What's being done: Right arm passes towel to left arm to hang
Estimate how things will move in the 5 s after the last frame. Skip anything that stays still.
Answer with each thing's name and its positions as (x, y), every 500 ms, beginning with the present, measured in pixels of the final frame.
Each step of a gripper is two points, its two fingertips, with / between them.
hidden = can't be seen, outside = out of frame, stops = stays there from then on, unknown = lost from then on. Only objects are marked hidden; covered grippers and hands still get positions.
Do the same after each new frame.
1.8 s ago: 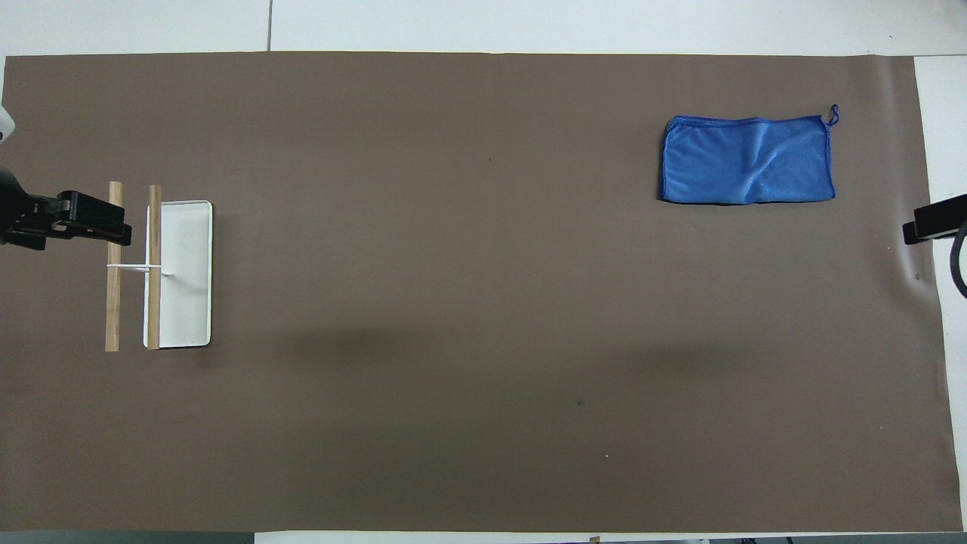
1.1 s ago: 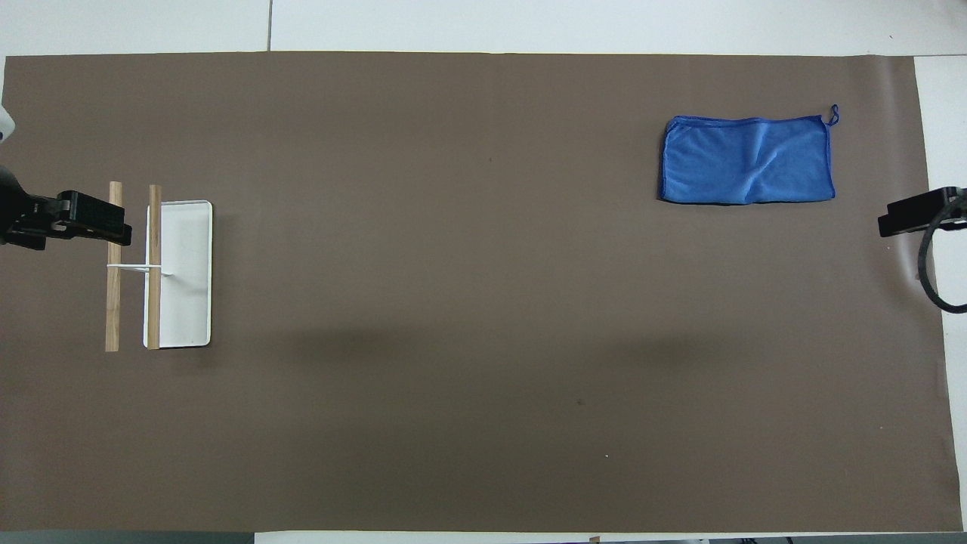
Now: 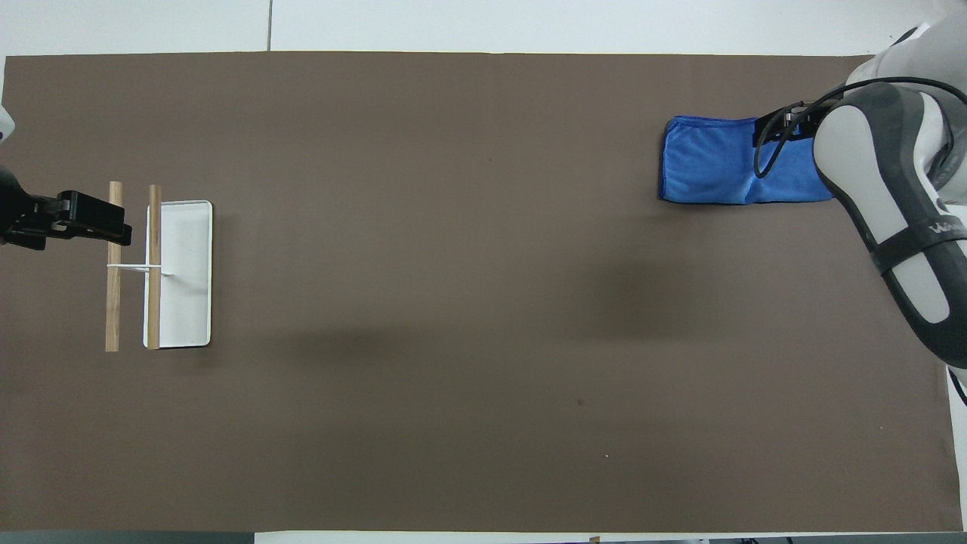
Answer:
blue towel: (748, 160) (748, 160) (748, 160) (748, 160) (749, 159) (744, 155) (719, 153) (629, 174) (507, 185) (406, 198) (364, 210)
robot's left gripper: (124, 237)/(44, 242) (124, 237)/(44, 242) (124, 237)/(44, 242) (124, 237)/(44, 242) (124, 237)/(44, 242) (124, 237)/(44, 242) (124, 237)/(44, 242) (124, 237)/(44, 242) (126, 237)/(46, 241) (162, 227)/(89, 248) (253, 191)/(211, 246)
robot's right gripper: (814, 142)/(757, 141) (781, 145)/(738, 144) (774, 159)/(737, 159) (763, 163)/(739, 164) (755, 163)/(746, 163) (755, 158)/(753, 158) (744, 139)/(741, 139) (649, 150)/(646, 149) (522, 170)/(519, 169) (424, 173)/(423, 171) (367, 186)/(365, 183)

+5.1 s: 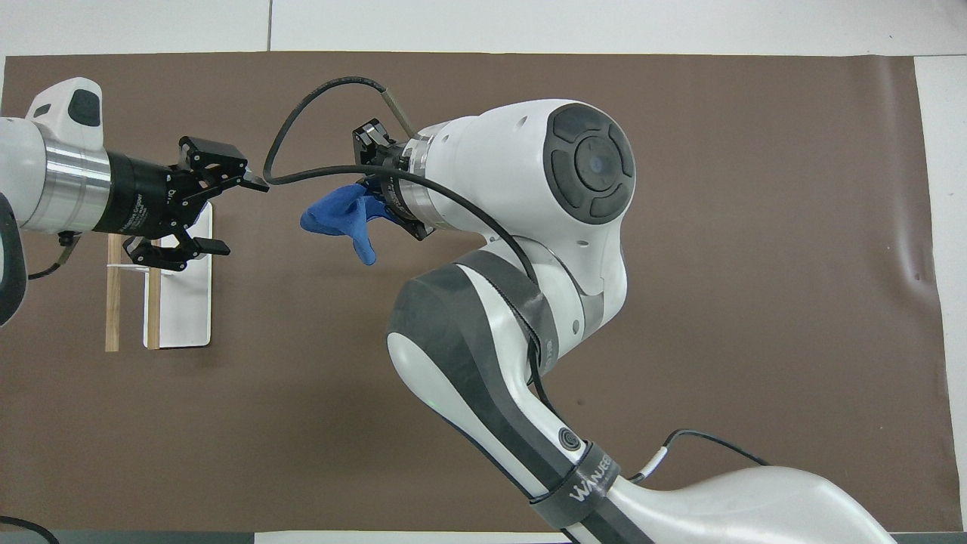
blue towel: (355, 212) (343, 212) (341, 212) (340, 210) (338, 209) (331, 207) (301, 206) (228, 207) (176, 193) (133, 201) (126, 215)
robot's left gripper: (261, 187)/(227, 245) (294, 176)/(273, 237) (313, 181)/(301, 223) (308, 199)/(307, 201) (303, 192)/(302, 194) (289, 183)/(288, 185) (265, 170)/(264, 172) (171, 157)/(170, 159) (95, 144)/(94, 145) (40, 159)/(39, 160) (8, 201)/(7, 202)
robot's right gripper: (367, 186)/(365, 183) (360, 186)/(359, 183) (359, 186)/(357, 183) (359, 186)/(357, 183) (361, 184)/(359, 181) (367, 190)/(356, 172) (454, 197)/(401, 147) (668, 148)/(603, 131) (852, 163)/(777, 155) (947, 210)/(864, 201) outside/(914, 245)

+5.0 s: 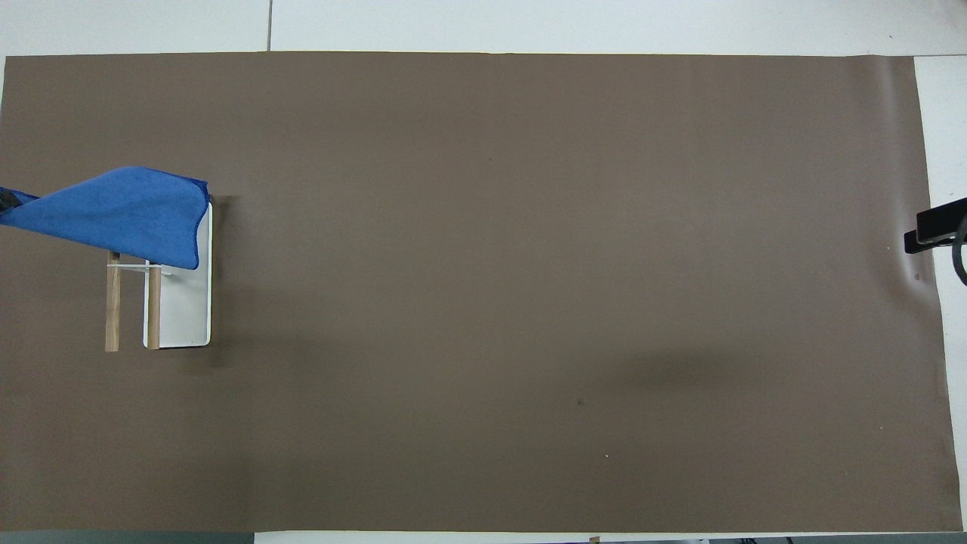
blue towel: (125, 215) (130, 220) (133, 227) (133, 233) (135, 234) (137, 235) (139, 236) (151, 231) stops
robot's left gripper: (9, 200)/(7, 201) (24, 218)/(22, 218) (19, 239)/(17, 240) (14, 256)/(12, 256) (32, 263)/(30, 264) (42, 271)/(40, 272) (53, 273)/(51, 273) (67, 271)/(33, 276) (63, 244)/outside (130, 209)/(62, 214) (137, 207)/(58, 211)

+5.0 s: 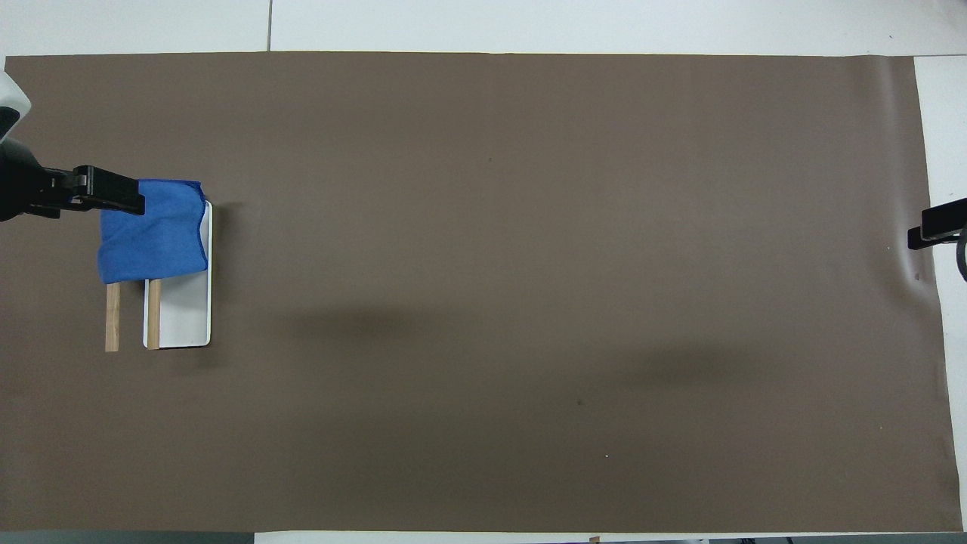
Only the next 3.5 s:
robot's left gripper: (138, 206)/(58, 210) (132, 215)/(52, 220) (130, 222)/(51, 226) (120, 233)/(38, 237) (118, 235)/(36, 240) (112, 235)/(29, 241) stops

